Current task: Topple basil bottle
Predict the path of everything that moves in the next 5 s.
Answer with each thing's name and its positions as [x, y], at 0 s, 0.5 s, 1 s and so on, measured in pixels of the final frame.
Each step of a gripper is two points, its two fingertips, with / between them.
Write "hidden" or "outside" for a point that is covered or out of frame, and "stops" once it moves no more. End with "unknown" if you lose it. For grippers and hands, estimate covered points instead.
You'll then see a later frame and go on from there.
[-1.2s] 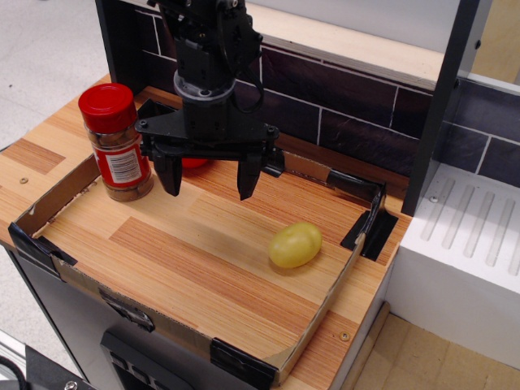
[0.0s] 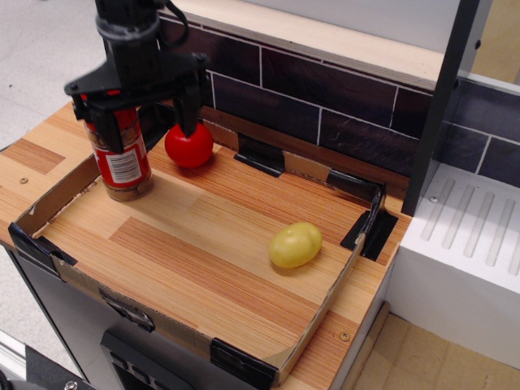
spice bottle with red cap: [118, 144] [113, 141] [109, 141] [108, 141] [110, 141] [117, 148] [145, 184] [177, 216] [188, 223] [179, 244] [193, 265]
black robot gripper: [116, 153]/[189, 136] [95, 145]/[164, 126] [79, 138]/[147, 117] [65, 129]/[132, 106] [66, 119]/[128, 98] [74, 124]/[134, 102] [95, 158]/[157, 128] [122, 191]/[183, 151] [128, 194]/[185, 158] [116, 217]/[169, 188] [133, 236]/[190, 211]

